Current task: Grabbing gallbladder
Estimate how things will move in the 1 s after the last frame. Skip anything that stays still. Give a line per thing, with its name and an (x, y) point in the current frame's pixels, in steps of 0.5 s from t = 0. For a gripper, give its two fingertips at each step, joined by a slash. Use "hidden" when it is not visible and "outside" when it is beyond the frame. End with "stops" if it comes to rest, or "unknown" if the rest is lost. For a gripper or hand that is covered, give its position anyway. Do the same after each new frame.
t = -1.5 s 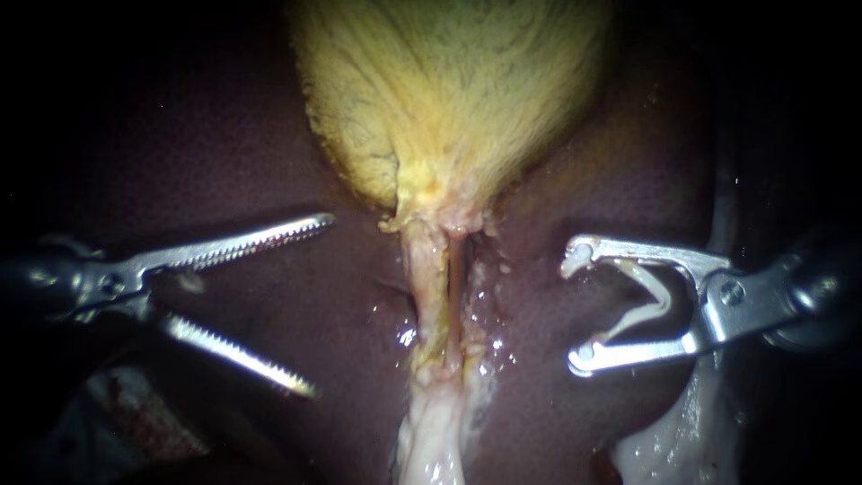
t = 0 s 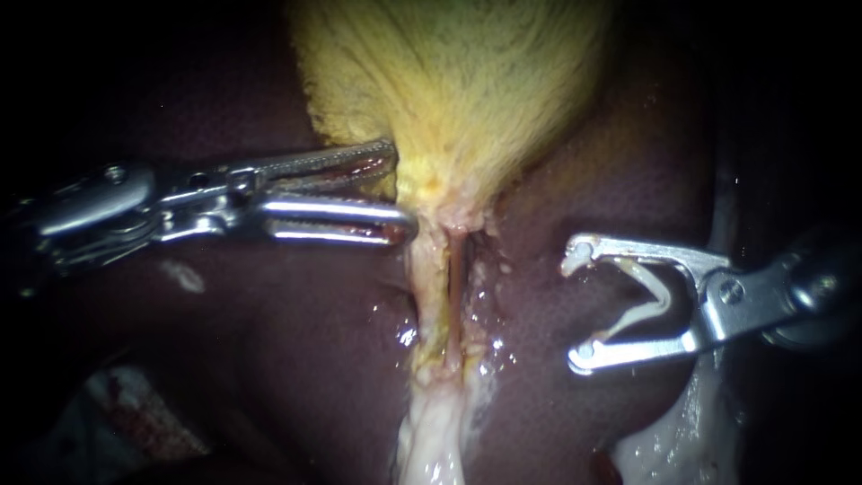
left gripper: (395, 145)/(414, 225) (428, 176)/(430, 199) (434, 184)/(433, 196)

